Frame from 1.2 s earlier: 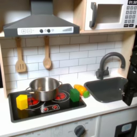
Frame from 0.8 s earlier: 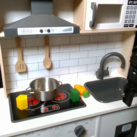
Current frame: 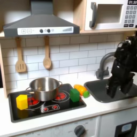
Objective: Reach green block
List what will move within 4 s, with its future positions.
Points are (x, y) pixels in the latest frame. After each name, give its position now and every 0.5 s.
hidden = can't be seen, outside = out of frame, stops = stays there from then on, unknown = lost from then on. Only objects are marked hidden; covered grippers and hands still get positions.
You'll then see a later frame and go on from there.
gripper: (118, 92) (105, 85) (94, 82) (84, 80) (78, 82) (76, 86) (75, 89) (76, 91) (75, 94)

